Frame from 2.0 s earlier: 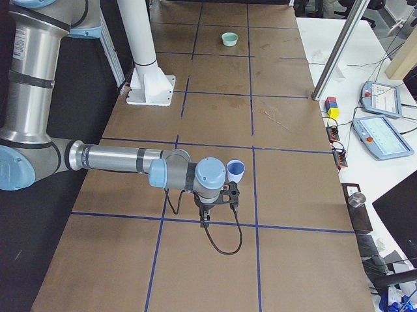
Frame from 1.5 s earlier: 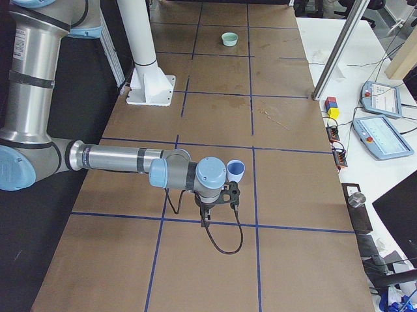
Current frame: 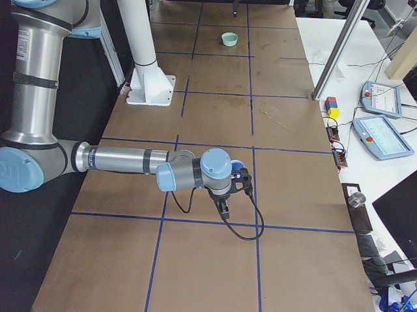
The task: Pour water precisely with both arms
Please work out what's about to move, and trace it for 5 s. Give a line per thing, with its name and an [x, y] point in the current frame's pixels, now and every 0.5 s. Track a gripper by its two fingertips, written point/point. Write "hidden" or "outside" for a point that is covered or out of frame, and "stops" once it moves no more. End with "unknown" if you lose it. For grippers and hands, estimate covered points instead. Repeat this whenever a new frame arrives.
mint green bowl: [229, 39] [229, 39] [229, 39] [229, 39] [230, 40] [236, 43] [234, 59] [231, 75] [228, 87] stops
robot's left gripper: [238, 9]/[236, 14] [232, 25]/[233, 30] [230, 32]/[230, 37] [229, 36]/[229, 36] [230, 36]/[230, 36] [236, 40]/[236, 40] [232, 60]/[232, 60] [230, 77]/[230, 78] [227, 83]/[227, 83] [227, 84]/[227, 85] [226, 77]/[230, 84]

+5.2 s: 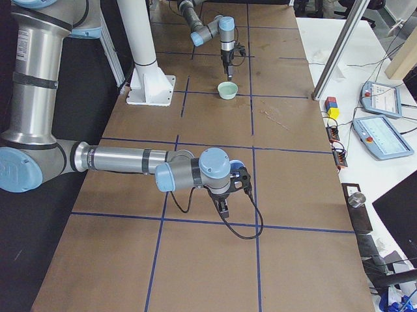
robot's left gripper: [227, 72]/[231, 79] [230, 52]/[232, 58] [230, 44]/[230, 50] stops
robot's right gripper: [219, 191]/[224, 213] [221, 184]/[227, 206] [224, 165]/[229, 186] [225, 142]/[226, 161] [222, 148]/[224, 166] [220, 158]/[222, 174] [222, 168]/[224, 184] [225, 168]/[227, 184] [229, 165]/[231, 181] [231, 165]/[233, 181] [233, 166]/[235, 182]

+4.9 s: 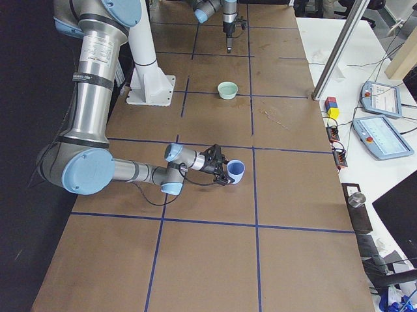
light blue cup: [235, 172] [235, 172] [236, 170] [237, 169] [238, 168] [239, 167] [241, 157] [244, 142] [245, 126] [242, 108] [239, 90]
robot's right gripper: [232, 166]/[234, 182] [234, 168]/[236, 183] [234, 168]/[237, 183] [236, 168]/[238, 183] [239, 164]/[242, 178] [240, 165]/[242, 177] [242, 153]/[245, 165] [244, 139]/[249, 149] [247, 124]/[254, 132] [249, 107]/[255, 112] [239, 91]/[244, 91]

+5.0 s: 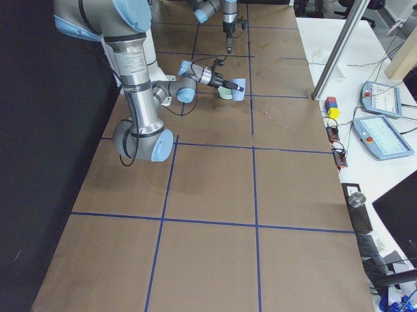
light blue cup: [238, 90] [237, 89] [236, 88] [235, 86] [235, 86] [235, 85] [235, 85] [235, 83] [235, 81] [237, 78] [239, 76]
robot's right gripper: [239, 90]/[243, 91] [235, 90]/[239, 87] [235, 91]/[240, 85] [236, 92]/[240, 83] [236, 92]/[240, 82] [236, 92]/[240, 82] [236, 91]/[240, 81] [236, 90]/[240, 80] [236, 86]/[241, 77] [236, 80]/[242, 73] [239, 76]/[244, 76]

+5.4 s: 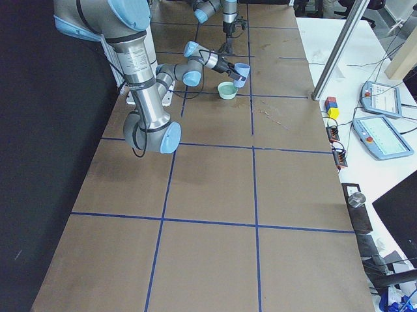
light blue cup: [241, 75] [242, 92] [241, 116] [241, 144] [241, 162] [240, 169] [239, 172] [238, 175] [236, 176] stops
robot's right gripper: [242, 74]/[246, 80] [244, 89]/[246, 97] [241, 114]/[243, 125] [243, 141]/[244, 153] [244, 159]/[245, 172] [243, 168]/[243, 181] [242, 170]/[242, 184] [241, 168]/[242, 184] [240, 169]/[241, 186] [236, 171]/[237, 189] [233, 170]/[234, 188]

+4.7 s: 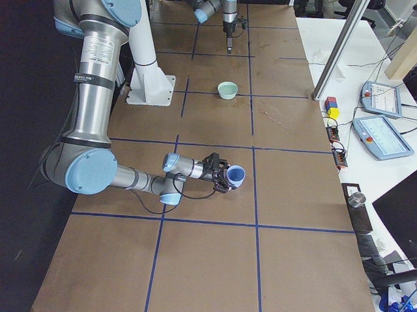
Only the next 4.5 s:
robot's right gripper: [235, 171]/[236, 188] [230, 171]/[231, 189] [222, 173]/[224, 191] [213, 178]/[215, 197] [205, 185]/[207, 204] [203, 190]/[205, 210] [207, 195]/[210, 217] [213, 187]/[216, 210] [218, 178]/[222, 201] [214, 186]/[217, 209]

